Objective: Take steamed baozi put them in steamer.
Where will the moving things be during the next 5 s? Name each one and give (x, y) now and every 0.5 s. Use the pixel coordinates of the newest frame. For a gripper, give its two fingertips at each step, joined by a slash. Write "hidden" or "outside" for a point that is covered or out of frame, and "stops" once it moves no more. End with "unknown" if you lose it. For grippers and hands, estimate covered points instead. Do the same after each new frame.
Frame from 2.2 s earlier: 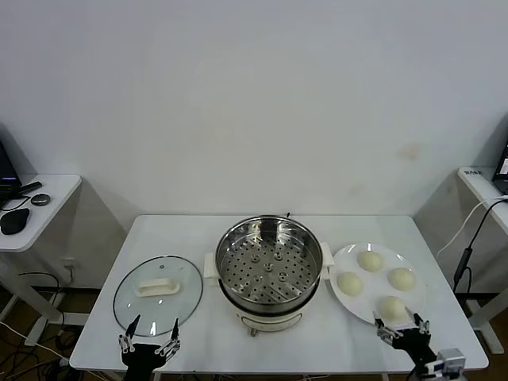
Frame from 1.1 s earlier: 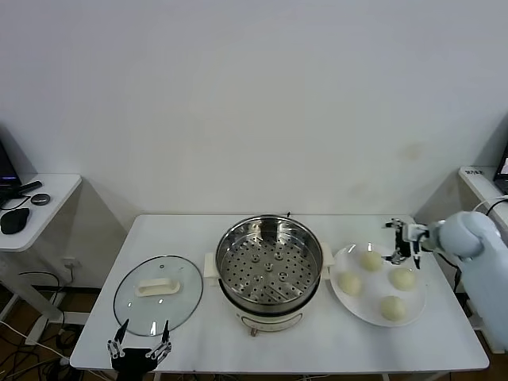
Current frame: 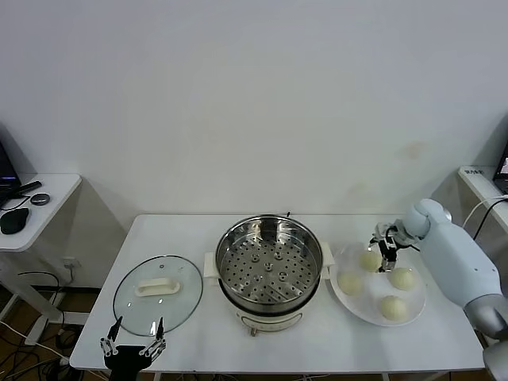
white baozi: (370, 260) (370, 260) (371, 259) (363, 247) (326, 215) (283, 201) (266, 219) (259, 234) (260, 239) stops
robot's left gripper: (121, 315)/(160, 316) (122, 316)/(162, 316) (122, 316)/(162, 316) (120, 313)/(160, 313) (116, 308)/(156, 307) (114, 309)/(154, 306) (113, 311)/(154, 308) (113, 312)/(153, 308) (116, 313)/(155, 309) stops
robot's right gripper: (369, 249)/(375, 273) (369, 250)/(374, 274) (372, 253)/(376, 272) (361, 238)/(365, 256) (304, 193)/(314, 212) (263, 200)/(282, 213) (252, 223)/(274, 231) (250, 236)/(271, 241) (248, 237)/(272, 244) (245, 217)/(272, 230) (282, 170)/(295, 198)

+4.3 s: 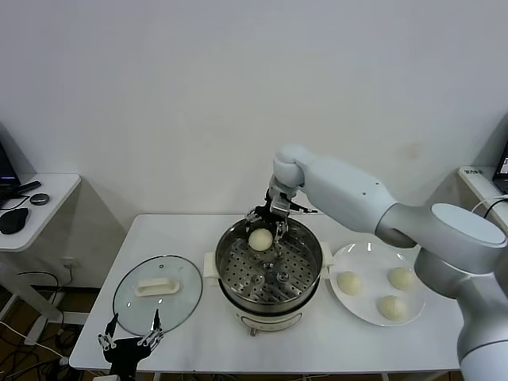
white baozi: (349, 283) (349, 283) (349, 283) (349, 283) (349, 283) (349, 283) (349, 283) (349, 281) (349, 264) (338, 231) (282, 221)
robot's left gripper: (117, 312)/(156, 308) (120, 311)/(159, 308) (117, 305)/(155, 302) (111, 309)/(151, 306) (111, 311)/(150, 307) (111, 310)/(150, 307) (115, 310)/(154, 307) (118, 308)/(157, 305) (116, 305)/(155, 303) (115, 297)/(155, 296) (114, 296)/(155, 293)
robot's right gripper: (246, 228)/(274, 238) (259, 179)/(279, 203) (330, 196)/(336, 224) (354, 249)/(359, 276) (350, 266)/(355, 292) (348, 273)/(353, 298) (350, 275)/(356, 301) (349, 277)/(352, 294) (356, 262)/(358, 277) (331, 217)/(333, 233) (272, 220)/(275, 237)

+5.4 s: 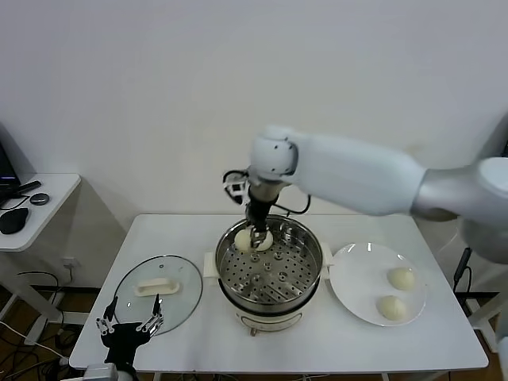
white baozi: (246, 240) (240, 268) stops
white baozi: (392, 308) (392, 308) (392, 308) (392, 308) (392, 308) (392, 308) (392, 308) (392, 308) (392, 308) (392, 306) (384, 297)
robot's left gripper: (116, 295)/(156, 293) (119, 296)/(158, 293) (122, 294)/(162, 291) (120, 295)/(159, 292) (119, 295)/(158, 292) (120, 306)/(160, 302) (119, 312)/(158, 308) (120, 313)/(159, 309) (120, 312)/(159, 308) (121, 310)/(159, 306) (122, 307)/(161, 303)
robot's right gripper: (247, 242)/(250, 258) (242, 264)/(245, 280) (241, 254)/(247, 281) (277, 219)/(283, 248) (364, 230)/(370, 262) (398, 278)/(408, 308) (387, 292)/(399, 321) (387, 296)/(399, 325) (387, 298)/(400, 326) (388, 302)/(396, 321) (385, 287)/(391, 303)

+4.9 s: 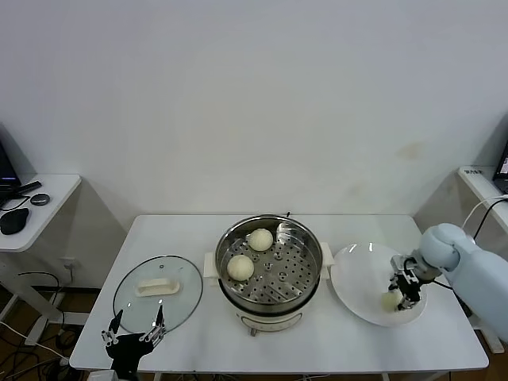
white baozi: (393, 300) (350, 285) (306, 271) (269, 265) (268, 279) (267, 290) stops
robot's left gripper: (121, 308)/(160, 304) (114, 300)/(154, 295) (111, 295)/(151, 289) (112, 291)/(152, 285) (112, 289)/(152, 283) (111, 288)/(151, 282) (112, 287)/(152, 281) (110, 285)/(151, 280) (110, 294)/(150, 289) (107, 302)/(148, 296) (107, 306)/(148, 301)
robot's right gripper: (388, 295)/(395, 310) (338, 225)/(345, 241) (275, 226)/(291, 238) (260, 268)/(279, 272) (256, 285)/(276, 285) (254, 293)/(278, 293) (250, 274)/(284, 278) (297, 205)/(317, 232) (368, 219)/(373, 247) (394, 248)/(401, 275) (400, 265)/(410, 291)

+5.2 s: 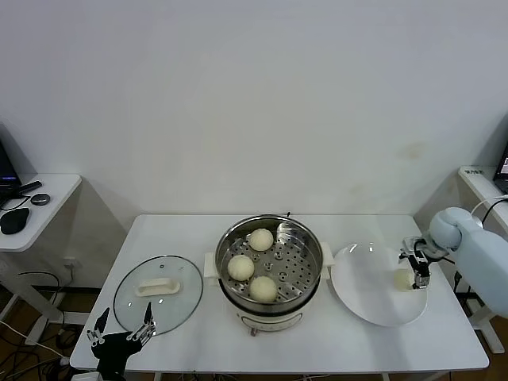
white baozi: (405, 279) (405, 279) (405, 279) (402, 270) (360, 239) (310, 225) (289, 242) (292, 251) (293, 260) stops
robot's left gripper: (107, 306)/(148, 301) (108, 307)/(149, 302) (109, 306)/(149, 301) (111, 301)/(151, 296) (111, 288)/(152, 283) (115, 279)/(155, 274) (115, 276)/(155, 271) (114, 276)/(155, 271) (113, 276)/(153, 271) (110, 273)/(151, 267) (99, 265)/(141, 259)
robot's right gripper: (401, 265)/(412, 291) (400, 270)/(411, 295) (402, 273)/(411, 294) (402, 269)/(406, 282) (354, 232)/(358, 245) (305, 223)/(308, 237) (291, 242)/(295, 256) (296, 250)/(300, 264) (294, 240)/(299, 267) (281, 192)/(278, 219) (309, 145)/(289, 166)

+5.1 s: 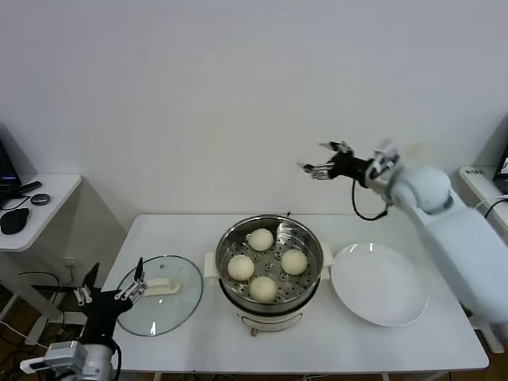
robot's left gripper: (96, 262)/(138, 257) (76, 249)/(121, 254) (121, 257)/(139, 277) (137, 274)/(148, 294) (142, 279)/(152, 298) (144, 275)/(152, 294) (143, 267)/(151, 286) (147, 259)/(154, 279) (144, 254)/(151, 273) (144, 260)/(148, 271) (142, 269)/(143, 271)
robot's right gripper: (322, 143)/(299, 161) (395, 184)/(366, 187) (411, 231)/(380, 230) (415, 249)/(385, 245) (418, 256)/(387, 252) (420, 261)/(388, 256) (418, 264)/(387, 259) stops

